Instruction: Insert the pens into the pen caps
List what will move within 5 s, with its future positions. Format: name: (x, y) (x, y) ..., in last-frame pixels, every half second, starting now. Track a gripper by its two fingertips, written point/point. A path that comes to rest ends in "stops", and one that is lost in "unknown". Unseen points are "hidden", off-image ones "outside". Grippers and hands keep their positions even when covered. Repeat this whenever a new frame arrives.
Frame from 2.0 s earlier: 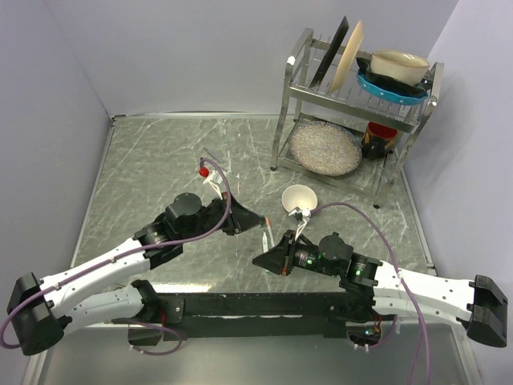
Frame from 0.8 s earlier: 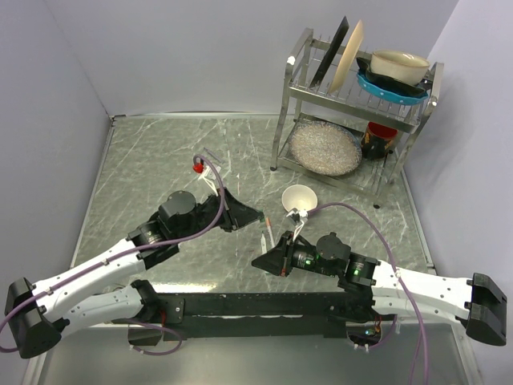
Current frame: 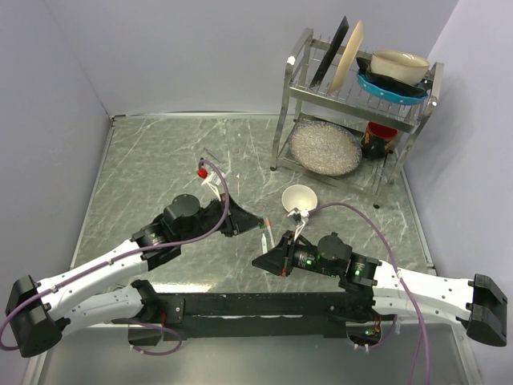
white marker with green tip: (265, 253) (266, 252) (266, 251) (267, 250) (266, 253) (267, 250) (268, 244) (268, 241) (270, 238) (270, 232) (270, 227)
green pen cap: (261, 224) (261, 227) (262, 229) (264, 229) (262, 233) (263, 231) (259, 227) (259, 222) (261, 219) (263, 212) (263, 208)
robot's left gripper: (262, 220)/(262, 220) (262, 224)/(262, 224) (264, 229)/(264, 229) (259, 229)/(266, 233) (266, 225)/(270, 227) (271, 225)/(271, 225) (263, 218)/(263, 219) (264, 215)/(264, 215) (267, 212)/(267, 212) (269, 207)/(269, 207) (269, 204)/(269, 204)
robot's right gripper: (253, 262)/(254, 261) (253, 262)/(254, 260) (254, 260)/(255, 259) (254, 258)/(256, 256) (253, 265)/(254, 262) (253, 259)/(254, 257) (259, 248)/(260, 246) (255, 248)/(256, 246) (258, 243)/(260, 241) (258, 240)/(259, 238) (258, 238)/(259, 236)

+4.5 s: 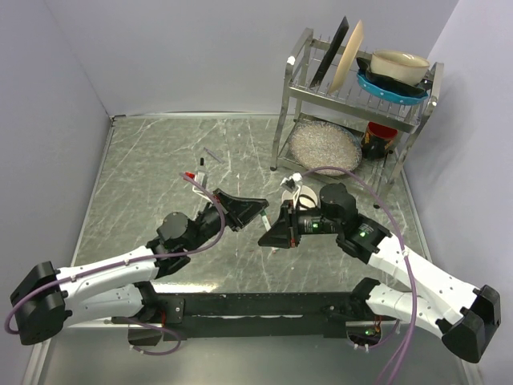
white marker with green tip: (270, 231) (270, 227) (270, 222) (274, 224) (281, 225) (282, 224) (275, 246) (258, 249) (260, 247) (263, 245) (269, 245)
green pen cap: (263, 212) (263, 207) (263, 203) (268, 204) (273, 208) (278, 205) hidden (256, 232) (260, 230) (263, 229) (265, 229)
robot's left gripper: (269, 206)/(270, 206) (269, 204)/(269, 204) (270, 198)/(270, 198) (277, 199)/(277, 200) (281, 204)/(281, 204) (288, 200)/(289, 200) (278, 217)/(278, 217) (261, 226)/(262, 226) (253, 227)/(254, 226) (242, 216)/(252, 213) (184, 220)/(192, 210)
robot's right gripper: (258, 239)/(259, 238) (258, 238)/(259, 236) (258, 231)/(258, 229) (261, 232)/(261, 231) (266, 233)/(265, 230) (266, 228)/(267, 226) (269, 225)/(274, 216) (285, 237)/(293, 222) (286, 233)/(297, 221) stops

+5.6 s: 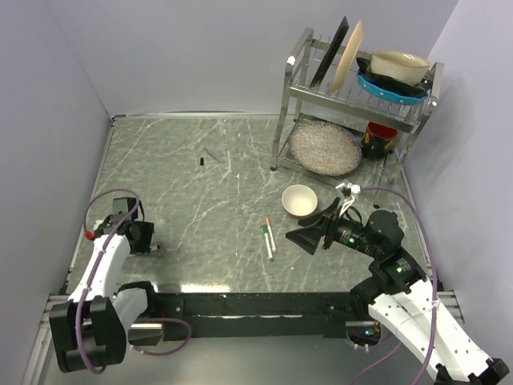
white marker with black tip: (143, 251) (143, 251) (143, 249) (172, 210) (230, 217) (240, 214) (242, 215) (244, 220) (245, 221) (249, 222) (259, 219)
robot's left gripper: (149, 247)/(151, 233) (144, 254)/(147, 241) (145, 249)/(145, 249) (176, 212)/(176, 212) (233, 221)/(233, 221) (243, 219)/(243, 219) (243, 218)/(245, 217) (243, 208)/(243, 208) (244, 211)/(244, 211) (241, 213)/(251, 211) (201, 176)/(221, 167)
robot's right gripper: (286, 233)/(298, 222) (286, 233)/(298, 222) (285, 232)/(297, 222) (274, 230)/(285, 225) (241, 235)/(252, 228) (236, 231)/(243, 224) (241, 230)/(241, 229) (243, 234)/(244, 233) (240, 235)/(241, 232) (239, 234)/(240, 233) (253, 228)/(255, 226)

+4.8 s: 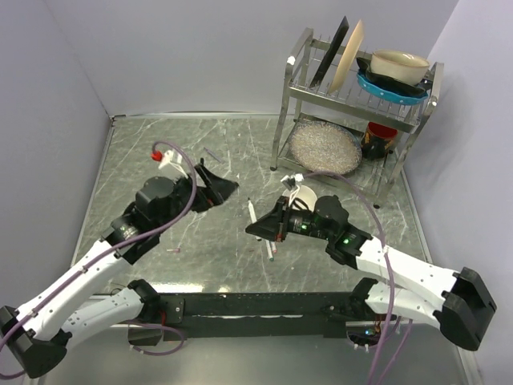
white marker with black tip: (254, 219) (271, 220) (275, 221) (274, 222) (273, 222) (273, 222) (277, 223) (282, 229) (281, 239) (269, 244) (262, 244)
black pen cap: (202, 161) (202, 161) (202, 161) (202, 161) (202, 161) (202, 161) (208, 192) (215, 223) (228, 236) (250, 221) (261, 212)
robot's left gripper: (218, 190)/(237, 183) (181, 169)/(197, 159) (190, 156)/(202, 151) (195, 159)/(205, 155) (195, 159)/(204, 157) (197, 160)/(203, 159) (205, 174)/(207, 174) (218, 226)/(220, 226) (224, 234)/(226, 233) (255, 208)/(256, 208) (259, 204)/(260, 204)
robot's right gripper: (246, 229)/(247, 228) (264, 228)/(265, 227) (267, 229)/(269, 228) (265, 231)/(267, 229) (265, 231)/(266, 230) (265, 231)/(267, 229) (266, 230)/(268, 229) (276, 238)/(277, 236) (274, 245)/(276, 243) (259, 255)/(260, 254) (254, 252)/(255, 251)

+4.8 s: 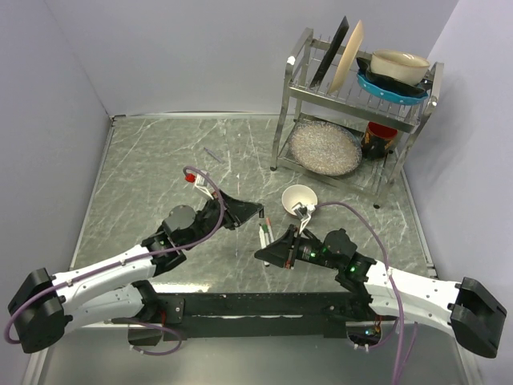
white marker with black tip: (263, 245) (262, 242) (261, 239) (260, 238) (259, 238) (258, 240) (259, 240) (259, 238) (259, 236) (258, 232) (259, 229)
robot's left gripper: (260, 205)/(261, 204) (257, 203)/(258, 202) (258, 204)/(259, 204) (257, 207)/(258, 207) (253, 204)/(254, 204) (253, 200)/(254, 200) (254, 201)/(255, 201) (254, 202)/(255, 202) (257, 203)/(258, 203) (254, 204)/(254, 204) (245, 205)/(253, 209)
robot's right gripper: (255, 254)/(256, 253) (254, 250)/(254, 249) (252, 248)/(253, 247) (251, 246)/(252, 244) (250, 246)/(251, 245) (249, 249)/(250, 248) (250, 249)/(251, 248) (251, 247)/(252, 246) (250, 244)/(250, 243) (248, 240)/(249, 238) (250, 238)/(251, 236)

